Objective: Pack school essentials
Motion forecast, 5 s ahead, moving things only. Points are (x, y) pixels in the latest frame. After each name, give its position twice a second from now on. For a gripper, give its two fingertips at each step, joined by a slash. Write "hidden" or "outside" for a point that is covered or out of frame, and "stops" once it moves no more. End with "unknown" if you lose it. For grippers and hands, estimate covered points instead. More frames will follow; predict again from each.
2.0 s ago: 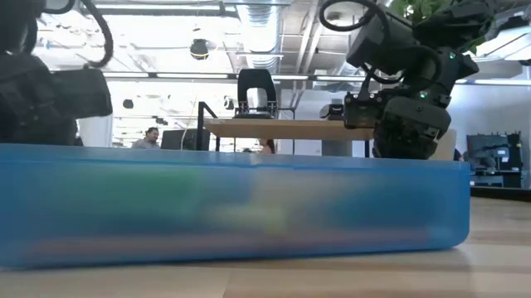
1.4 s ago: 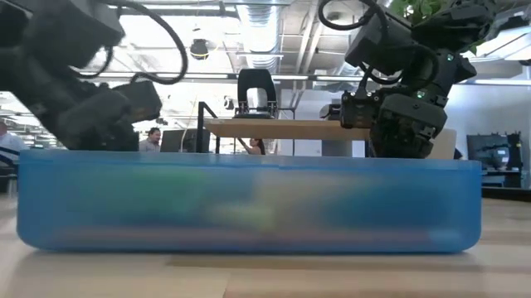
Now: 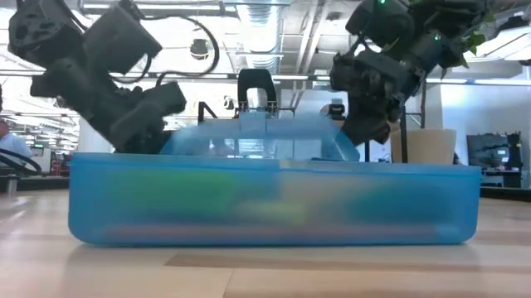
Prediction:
translucent blue pencil box: (273, 189) (270, 159) (270, 143) (271, 140) (271, 160) (266, 182) (254, 185) (243, 186) (232, 185) stops
robot's left gripper: (192, 187)/(192, 187) (207, 127)/(207, 127) (192, 70)/(192, 70) (176, 86)/(176, 86) (197, 74)/(197, 74) (147, 136)/(147, 136) (173, 166)/(173, 166) (179, 146)/(179, 146) (172, 43)/(172, 43) outside outside
robot's right gripper: (328, 149)/(329, 150) (322, 115)/(322, 116) (323, 57)/(322, 59) (341, 39)/(340, 42) (326, 77)/(325, 80) (320, 144)/(319, 146) (298, 155)/(298, 157) (287, 137)/(287, 139) (275, 63)/(274, 66) outside outside

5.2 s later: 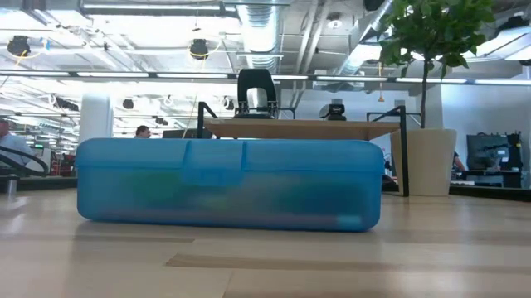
robot's left gripper: outside outside outside outside (153, 1)/(153, 1) outside outside (111, 20)/(111, 20) (109, 43)/(109, 43) (106, 40)/(106, 40) (117, 51)/(117, 51)
robot's right gripper: outside outside outside outside (404, 1)/(404, 2) outside/(430, 1) (433, 33)/(432, 33) (429, 57)/(429, 57) (432, 77)/(431, 78) (430, 88)/(429, 89) (423, 100)/(422, 101)

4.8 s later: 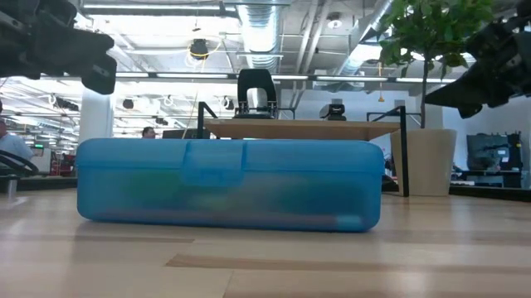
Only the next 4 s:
robot's left gripper: (110, 43)/(110, 43) (123, 58)/(123, 58) stops

